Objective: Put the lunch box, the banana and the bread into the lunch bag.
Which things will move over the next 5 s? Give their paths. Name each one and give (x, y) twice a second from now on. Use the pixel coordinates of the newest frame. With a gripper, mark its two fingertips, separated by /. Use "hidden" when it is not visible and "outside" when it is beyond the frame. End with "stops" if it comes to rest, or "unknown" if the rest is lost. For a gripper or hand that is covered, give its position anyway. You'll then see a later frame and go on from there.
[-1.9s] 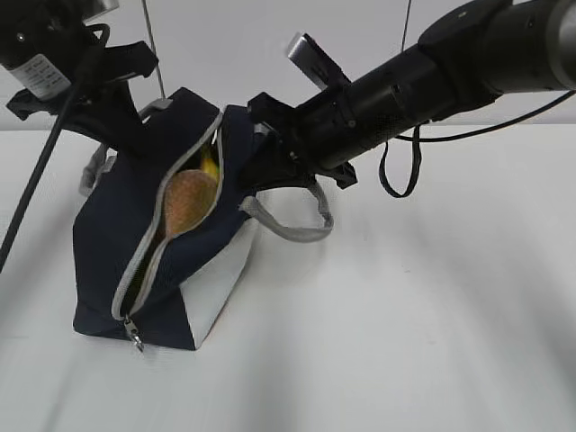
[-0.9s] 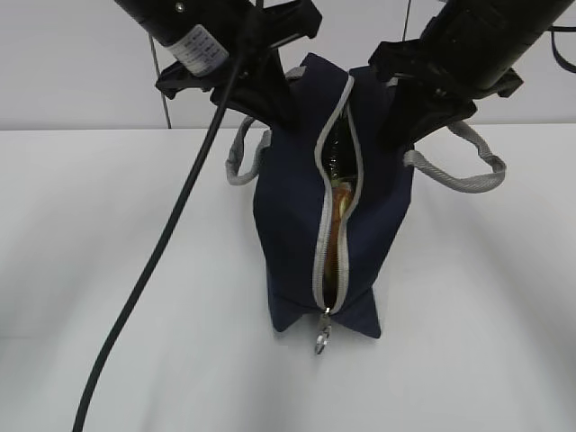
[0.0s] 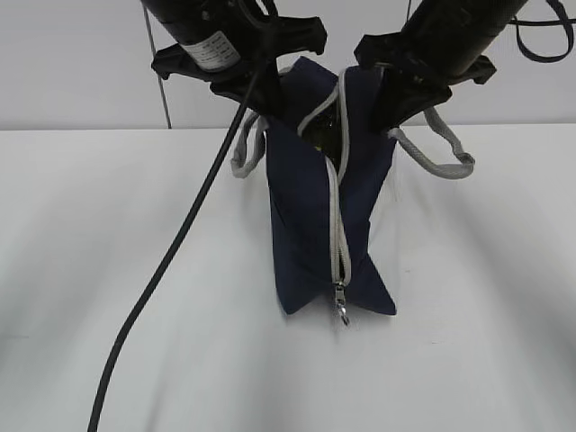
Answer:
navy lunch bag: (330, 186) (330, 203) stops
robot's left gripper: (283, 109)/(283, 109) (283, 120)/(283, 120) (253, 131)/(299, 128) (240, 85)/(284, 89) (229, 118)/(274, 132) (167, 164)/(204, 190) (151, 166)/(185, 193) (164, 162)/(197, 187) (181, 186)/(212, 208) (171, 204)/(200, 228) (171, 206)/(198, 228)
robot's right gripper: (377, 129)/(378, 129) (372, 147)/(374, 147) (345, 147)/(386, 148) (367, 105)/(414, 108) (402, 151)/(449, 147) (392, 283)/(426, 256) (397, 371)/(425, 323) (383, 338)/(411, 298) (350, 398)/(363, 354) (328, 380)/(337, 349) (320, 359)/(328, 334)

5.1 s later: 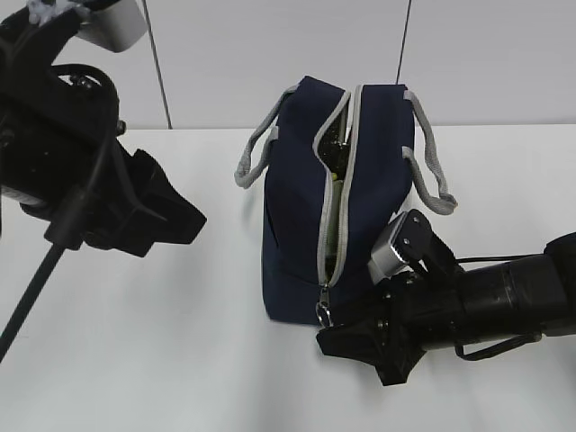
robot's left gripper: (170, 206)/(198, 228) (168, 210)/(194, 232) (167, 214)/(192, 235) (167, 215)/(191, 235) (166, 218)/(189, 238) (168, 219)/(190, 238) (171, 220)/(193, 239) (173, 221)/(195, 239) (178, 216)/(201, 233) (188, 202)/(209, 220) (216, 193)/(236, 213)
robot's right gripper: (320, 356)/(328, 333) (325, 345)/(329, 333) (317, 343)/(324, 327) (323, 329)/(324, 328) (326, 337)/(326, 337) (334, 337)/(334, 337) (353, 336)/(353, 336) (356, 304)/(356, 304) (339, 224)/(339, 224) (340, 178)/(340, 178) (345, 126)/(345, 126)

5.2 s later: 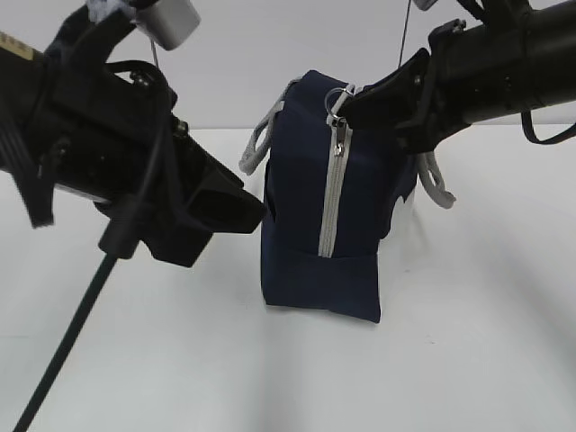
navy lunch bag: (335, 193) (335, 193) (335, 193) (335, 193) (335, 194) (336, 196) (341, 200) (347, 208) (352, 212) (351, 215) (350, 217)
robot's left gripper: (246, 198)/(264, 219) (261, 218)/(279, 232) (253, 194)/(271, 205) (262, 177)/(285, 189) (286, 178)/(310, 192) (296, 183)/(302, 187) (314, 191)/(314, 191) (329, 208)/(329, 208) (333, 213)/(333, 213) (331, 222)/(331, 222) (331, 231)/(331, 232)
robot's right gripper: (347, 120)/(347, 120) (347, 119)/(347, 119) (347, 119)/(347, 119) (347, 119)/(347, 119) (347, 118)/(347, 118) (345, 116)/(345, 116) (335, 104)/(335, 104) (337, 92)/(337, 92) (345, 108)/(345, 108) (340, 89)/(340, 89) (343, 93)/(343, 93)

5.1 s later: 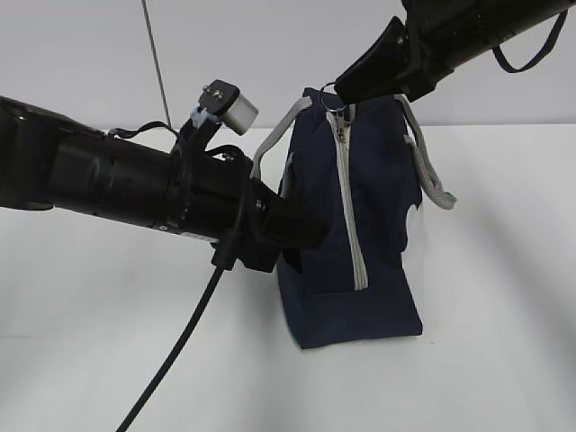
navy lunch bag: (350, 218) (349, 222) (350, 225) (349, 230) (347, 238) (344, 243) (341, 245) (341, 245) (341, 245) (343, 245) (346, 245)
robot's left gripper: (331, 235)/(331, 235) (332, 239)/(332, 240) (333, 246)/(333, 246) (336, 262)/(336, 262) (331, 281)/(332, 281) (321, 277)/(323, 278) (253, 198)/(276, 186) (249, 115)/(270, 91) (278, 136)/(300, 116) (298, 133)/(320, 112) (312, 122)/(313, 122)
robot's right gripper: (342, 96)/(342, 96) (346, 58)/(346, 58) (360, 63)/(360, 63) (344, 57)/(344, 57) (336, 70)/(336, 70) (329, 74)/(329, 74) (327, 80)/(327, 80) (327, 80)/(327, 80) (327, 80)/(327, 80) (327, 80)/(327, 80) (331, 85)/(331, 85)

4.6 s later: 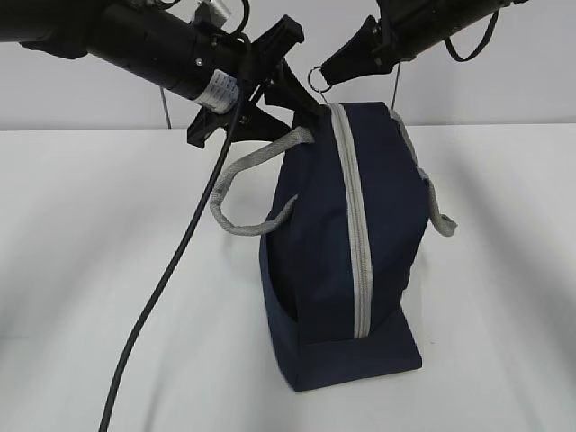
navy lunch bag: (343, 245) (347, 245) (344, 247) (337, 243) (330, 234) (322, 225) (318, 225) (315, 227) stops
robot's left gripper: (299, 132)/(321, 111) (313, 120)/(314, 120) (302, 129)/(302, 129) (297, 129)/(297, 129) (296, 130)/(296, 130) (277, 116)/(277, 116) (282, 123)/(282, 123) (289, 126)/(290, 126) (291, 126)/(292, 126) (293, 118)/(293, 118) (292, 115)/(293, 115)
robot's right gripper: (327, 80)/(327, 80) (333, 87)/(333, 87) (330, 85)/(330, 85) (320, 91)/(320, 91) (317, 84)/(317, 84) (322, 80)/(322, 80) (312, 68)/(312, 68) (307, 75)/(307, 75) (305, 95)/(305, 95) (304, 119)/(304, 119) (310, 138)/(310, 138)

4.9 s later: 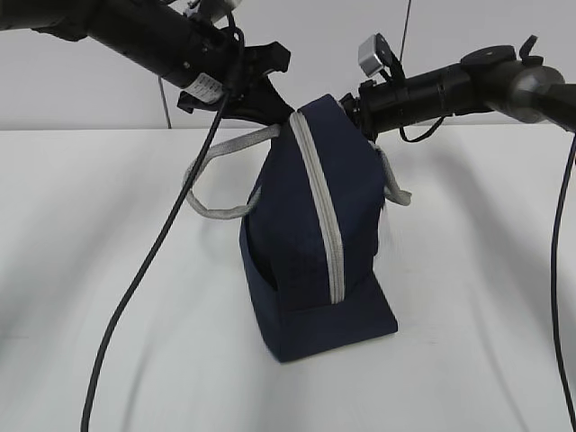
robot's left gripper: (293, 117)/(293, 117) (289, 118)/(291, 117) (269, 130)/(302, 121) (214, 91)/(251, 87) (127, 72)/(174, 74) (61, 101)/(111, 106) outside/(42, 201) outside outside stops
robot's right gripper: (309, 137)/(309, 137) (309, 125)/(310, 123) (303, 60)/(316, 53) (317, 67)/(340, 78) (334, 40)/(365, 59) (386, 67)/(428, 81) (497, 139)/(555, 144) outside outside stops

